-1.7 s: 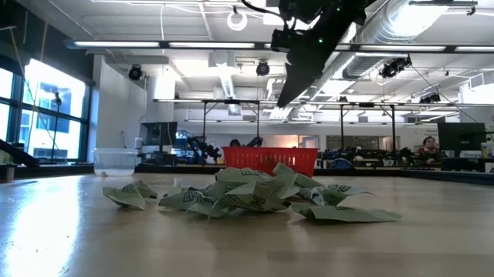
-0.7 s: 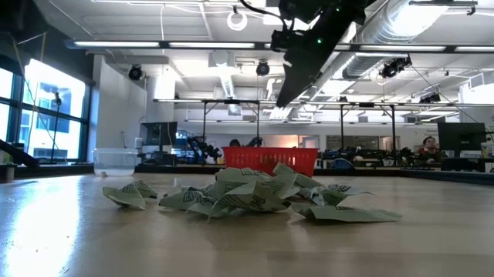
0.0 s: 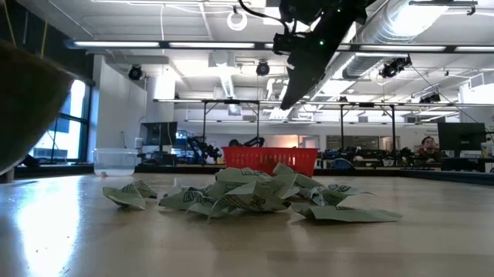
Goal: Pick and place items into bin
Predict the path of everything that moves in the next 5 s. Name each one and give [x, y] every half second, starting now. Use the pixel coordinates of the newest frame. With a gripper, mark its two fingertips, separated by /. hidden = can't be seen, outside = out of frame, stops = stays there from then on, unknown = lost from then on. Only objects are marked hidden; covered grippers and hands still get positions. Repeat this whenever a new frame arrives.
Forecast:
green glazed pot: [17, 104] [14, 108] [12, 112] [9, 115] [6, 118] [4, 120] [8, 122] [8, 122] [8, 122] [8, 122] hidden
robot's left gripper: outside outside outside outside outside outside outside [108, 51]/[140, 38] [119, 95]/[130, 88] [85, 136]/[86, 136] [36, 147]/[34, 147]
robot's right gripper: [282, 109]/[286, 108] [285, 125]/[287, 122] [286, 127]/[286, 125] [272, 117]/[271, 139] [219, 51]/[212, 88] [180, 52]/[177, 97] [190, 67]/[186, 108] [250, 72]/[241, 96] [285, 58]/[275, 74] [282, 49]/[271, 68] [276, 44]/[267, 63]

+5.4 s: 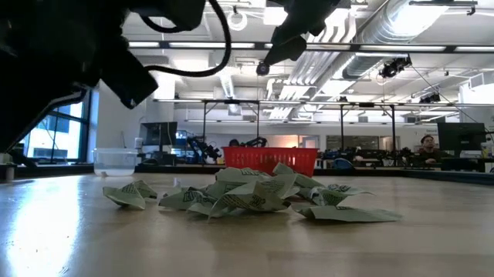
crumpled green paper: [129, 195] [129, 195] [129, 195] [121, 193] [114, 191] [164, 164] hidden hidden hidden hidden hidden
crumpled green paper: [296, 178] [296, 178] [296, 178] [296, 178] [296, 178] [296, 178] [296, 178] [296, 178] [306, 170] [316, 161] [306, 138]
robot's left gripper: outside [22, 156]/[20, 156] [157, 141]/[184, 126] [87, 164]/[133, 161] [99, 204]/[138, 205] [167, 169]/[169, 169] [271, 113]/[276, 111] [221, 102]/[224, 98] [158, 114]/[155, 110] [147, 97]/[143, 92] [156, 94]/[154, 89]
robot's right gripper: [274, 43]/[265, 63] [274, 42]/[265, 62] [322, 65]/[303, 78] [299, 65]/[288, 76] [301, 68]/[291, 79] [330, 68]/[326, 75] [349, 57]/[352, 60] [386, 92]/[368, 102] [324, 141]/[320, 147] [309, 194]/[312, 190] [266, 94]/[266, 94]

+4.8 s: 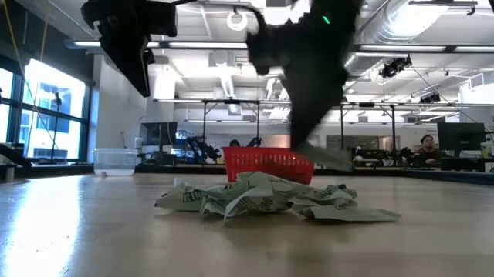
red plastic basket: [270, 164] [270, 164] [270, 164] [268, 161] [262, 161] [255, 165] stops
crumpled green paper: [322, 156] [281, 111] hidden hidden hidden hidden hidden hidden hidden hidden hidden
crumpled green paper: [245, 181] [245, 181] [245, 181] [242, 183] [237, 184] [232, 184] [232, 184] [232, 184] [232, 184] [226, 184] [226, 184]
robot's left gripper: [149, 96]/[146, 92] [167, 97]/[165, 90] [196, 110]/[194, 98] [261, 130]/[262, 119] [260, 179]/[262, 177] [241, 154]/[243, 155] [231, 158]/[250, 158] [250, 145]/[270, 140] [232, 173]/[246, 178] [242, 170]/[257, 174] [245, 176]/[255, 180]
robot's right gripper: [294, 153]/[294, 153] [265, 101]/[265, 101] [281, 98]/[280, 102] [337, 93]/[333, 94] [342, 94]/[342, 93] [337, 94]/[340, 90] [335, 102]/[338, 96] [334, 107]/[340, 103] [333, 109]/[341, 107] stops

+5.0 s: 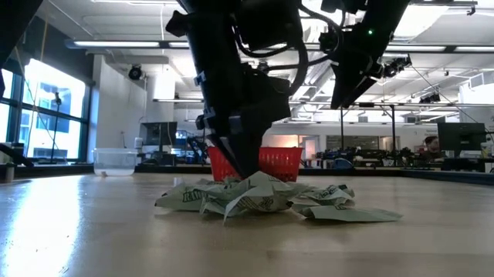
crumpled green paper: [193, 189] [193, 189] [193, 189] [193, 189] [193, 189] [193, 189] [193, 189] [193, 189] [194, 188] [225, 116] hidden
robot's left gripper: [245, 176]/[255, 180] [236, 182]/[251, 189] [236, 197]/[239, 199] [260, 129]/[262, 129] [251, 140]/[257, 146] [257, 138]/[265, 142] [230, 121]/[231, 117] [194, 162]/[183, 158] [192, 186]/[177, 188] [214, 123]/[214, 122] [242, 131]/[244, 125]
robot's right gripper: [333, 109]/[344, 108] [333, 109]/[344, 108] [333, 109]/[343, 108] [335, 110]/[345, 108] [349, 115]/[356, 111] [336, 101]/[338, 105] [415, 75]/[378, 88] [439, 89]/[384, 104] [433, 95]/[381, 106] [425, 104]/[379, 110] [399, 106]/[366, 110]

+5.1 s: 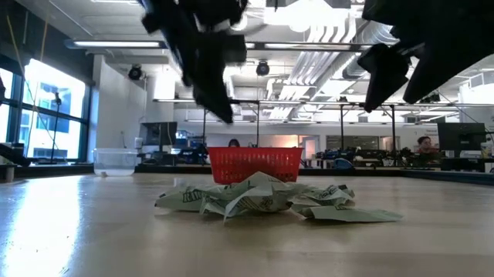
crumpled green paper: [210, 192] [210, 192] [210, 192] [207, 192] [232, 169] [228, 188] [228, 188] [224, 189] [218, 190] hidden [249, 134]
robot's left gripper: [231, 124]/[232, 115] [190, 133]/[187, 115] [186, 174]/[211, 157] [175, 207]/[197, 203] [230, 156]/[233, 155] [240, 107]/[242, 108] [219, 132]/[245, 126] [208, 191]/[243, 192] [209, 156]/[212, 156] [271, 101]/[273, 100] [246, 138]/[250, 135]
robot's right gripper: [405, 102]/[368, 110] [409, 130]/[357, 133] [418, 142]/[383, 149] [396, 135]/[377, 146] [389, 137]/[374, 146] [404, 130]/[384, 140] [420, 143]/[400, 142] [412, 135]/[392, 140] [404, 136]/[389, 140] [380, 142]/[374, 139] [409, 145]/[402, 143]

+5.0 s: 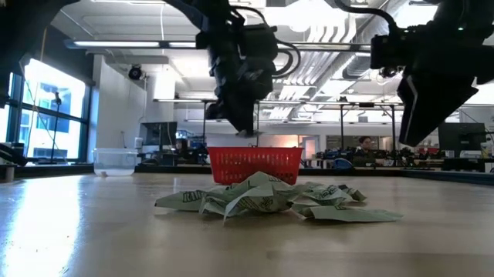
crumpled green paper: [308, 190] [308, 190] [308, 190] [308, 190] [308, 190] [288, 157] [269, 125] [253, 99] hidden hidden hidden
crumpled green paper: [337, 195] [337, 195] [342, 196] [348, 196] [353, 196] stops
robot's left gripper: [246, 138]/[250, 135] [224, 120]/[239, 105] [173, 105]/[184, 102] [145, 110]/[150, 97] [152, 113]/[150, 102] [165, 123]/[166, 115] [167, 122]/[168, 114] [173, 119]/[175, 110] [188, 138]/[198, 127] [199, 168]/[216, 160] [201, 203]/[217, 200]
robot's right gripper: [409, 145]/[402, 143] [398, 143]/[388, 141] [348, 129]/[341, 141] [307, 169]/[319, 177] [305, 176]/[310, 172] [323, 197]/[329, 191] [316, 179]/[316, 179] [257, 123]/[258, 124] [279, 104]/[283, 101] [324, 108]/[324, 99] [378, 152]/[369, 138]

